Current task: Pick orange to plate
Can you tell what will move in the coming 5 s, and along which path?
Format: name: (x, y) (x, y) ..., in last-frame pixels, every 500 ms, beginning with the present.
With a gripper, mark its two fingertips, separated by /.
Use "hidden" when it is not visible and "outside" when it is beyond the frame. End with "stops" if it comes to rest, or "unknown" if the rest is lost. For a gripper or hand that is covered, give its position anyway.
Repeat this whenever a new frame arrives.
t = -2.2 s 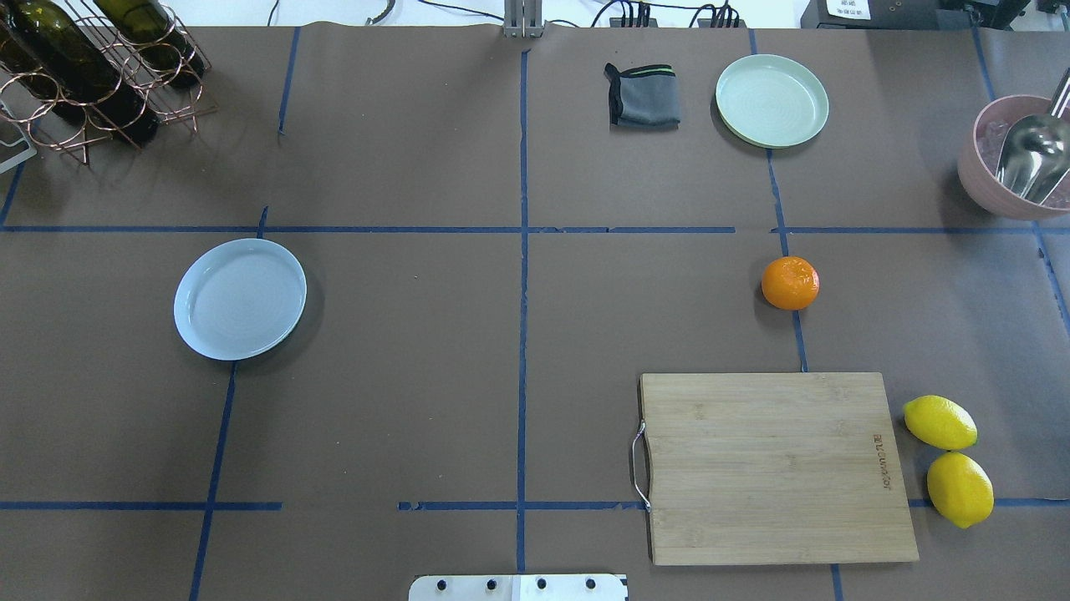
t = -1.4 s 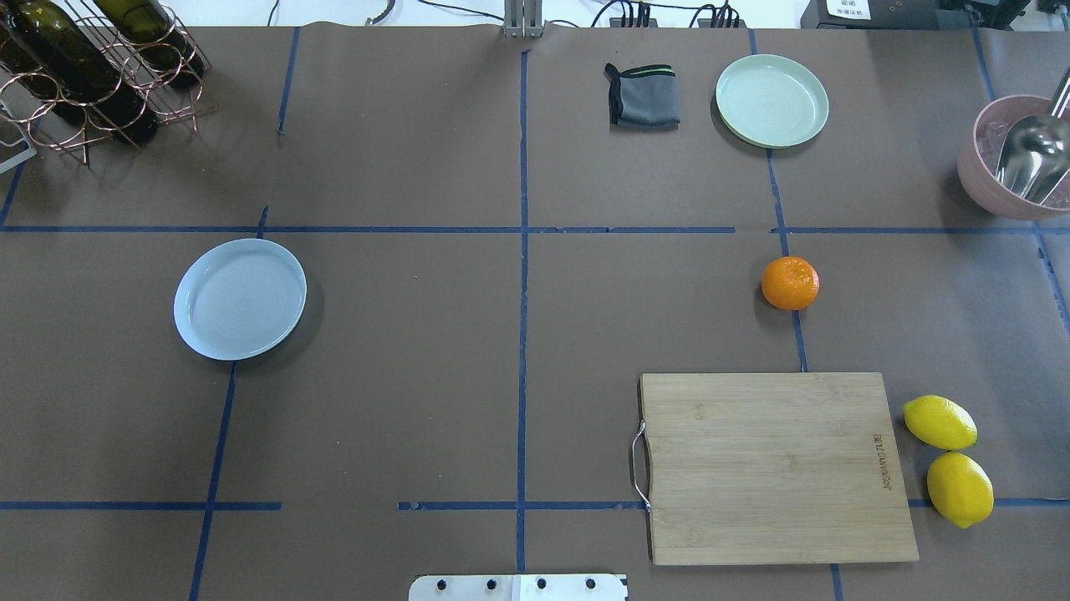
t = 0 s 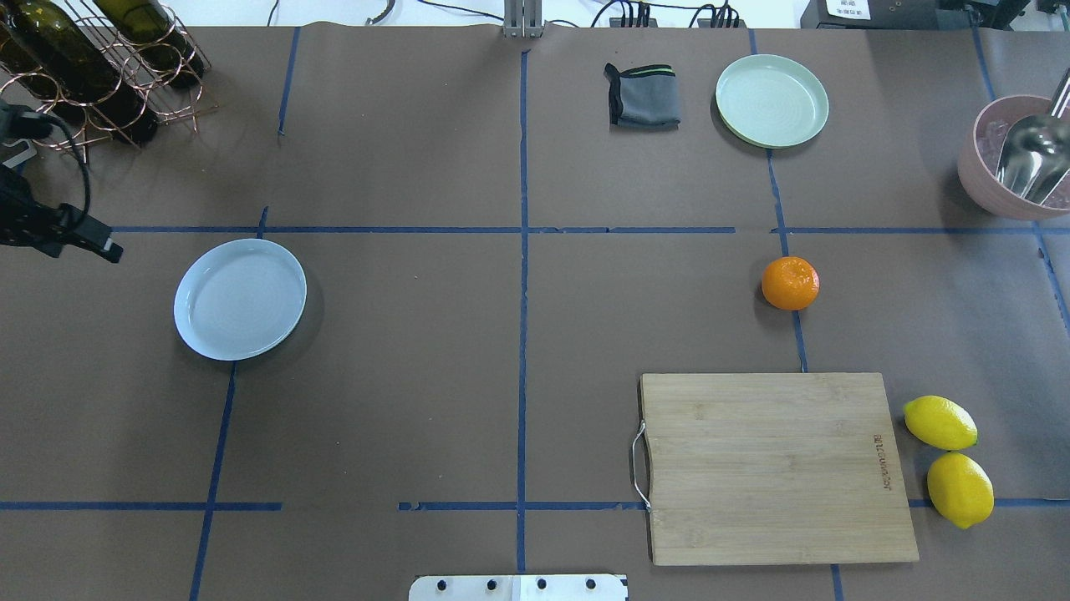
light blue plate: (241, 299) (241, 299) (241, 299) (241, 299) (250, 301) (331, 292) (455, 277) (491, 287) (527, 298) stops
robot's left gripper: (57, 250)/(114, 256) (117, 274)/(173, 279) (141, 284)/(190, 290) (161, 289)/(198, 295) (186, 295)/(190, 296) (248, 268)/(250, 268) (404, 290)/(406, 290) (465, 307)/(466, 307) (466, 309)/(468, 309) (447, 306)/(479, 298) (421, 298)/(464, 285)
robot's right gripper: outside outside outside outside outside outside outside outside outside outside (912, 239)/(967, 231)

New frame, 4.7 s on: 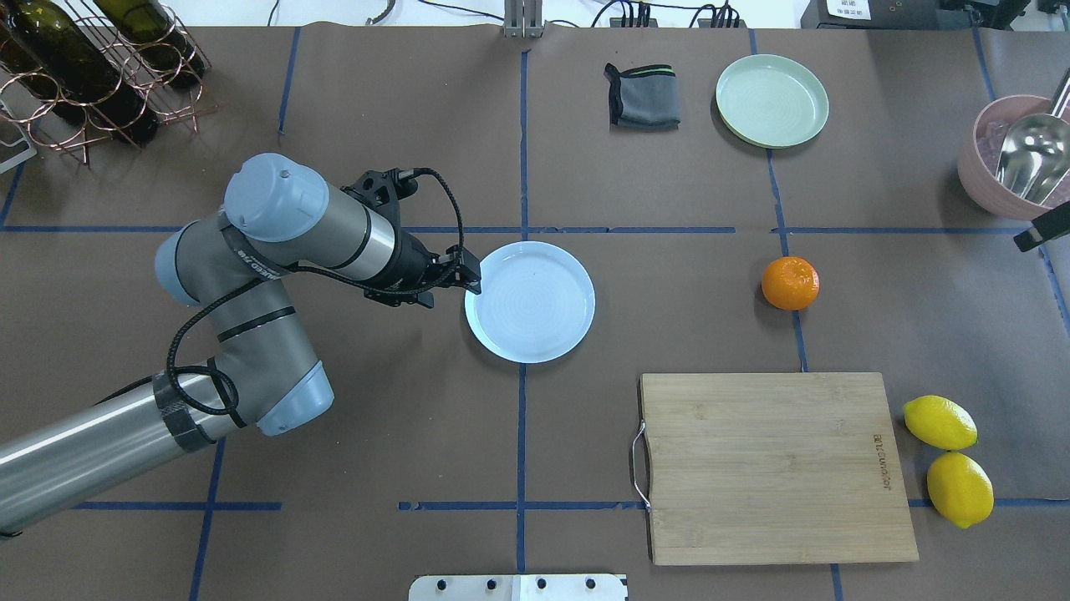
orange: (789, 284) (789, 284) (789, 284) (789, 284) (789, 284) (792, 284) (784, 281) (743, 265) (599, 259) (541, 279) (533, 294)
robot's left gripper: (431, 299)/(474, 288) (419, 297)/(463, 284) (418, 297)/(462, 284) (417, 299)/(461, 285) (416, 299)/(461, 285) (412, 301)/(457, 287) (410, 302)/(455, 288) (410, 303)/(455, 288) (387, 312)/(431, 297) stops
robot's right gripper: (1016, 244)/(1067, 229) (830, 246)/(887, 242) (766, 264)/(824, 261) (763, 273)/(821, 270) (762, 280)/(819, 276) (762, 284)/(819, 280) (753, 277)/(802, 274) (713, 257)/(762, 260) (568, 246)/(618, 255) (516, 268)/(566, 277) (508, 283)/(557, 291)

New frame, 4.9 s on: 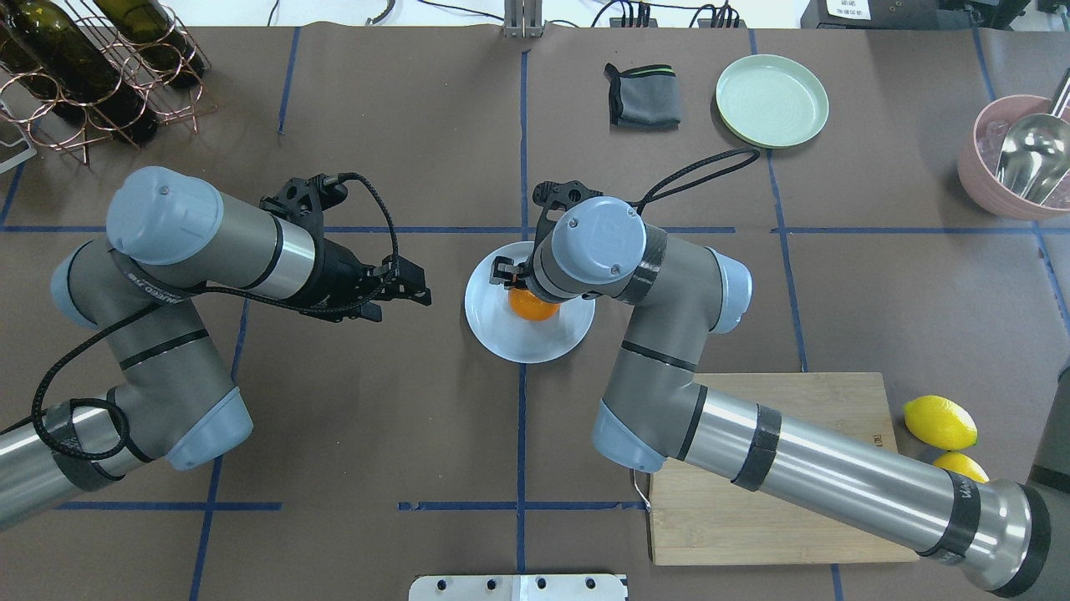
robot's left gripper: (380, 312)/(425, 298) (379, 312)/(426, 297) (362, 314)/(410, 299) (258, 307)/(312, 304) (69, 267)/(122, 284) outside outside outside outside outside outside
robot's right gripper: (510, 283)/(559, 291) (504, 282)/(561, 291) (505, 264)/(565, 274) (638, 223)/(698, 239) (872, 187)/(930, 191) (1047, 183)/outside outside outside outside outside outside

